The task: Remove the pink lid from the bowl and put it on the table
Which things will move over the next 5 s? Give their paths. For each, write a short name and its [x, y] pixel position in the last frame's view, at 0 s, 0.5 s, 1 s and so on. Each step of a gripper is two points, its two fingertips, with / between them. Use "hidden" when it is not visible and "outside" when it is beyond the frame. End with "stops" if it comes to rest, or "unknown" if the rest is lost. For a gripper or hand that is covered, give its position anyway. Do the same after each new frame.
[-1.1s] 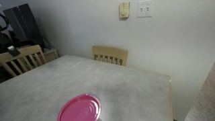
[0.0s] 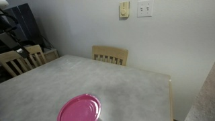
gripper: [28, 55]/[28, 54] [41, 69]/[41, 61] [60, 84]/[58, 73] [60, 83]/[58, 72] [56, 86]/[57, 73] [65, 97]/[64, 81] [81, 95]/[78, 79] [87, 105]/[86, 90] [86, 106]/[85, 92] [86, 106]/[86, 92] [88, 106]/[87, 95]

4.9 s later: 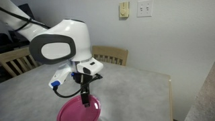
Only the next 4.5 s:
pink lid: [79, 113] [82, 114] [85, 115] [87, 110] [87, 101] [78, 87] [73, 77] [77, 80] [79, 84] [80, 85]
gripper: [88, 106]/[87, 94] [87, 103]/[87, 98] [87, 101]/[87, 100] [88, 97]/[87, 96] [84, 86]/[84, 85] [74, 76]/[73, 75] [67, 69]/[66, 69] [72, 73]/[71, 73] [73, 76]/[71, 76] [74, 72]/[67, 71]

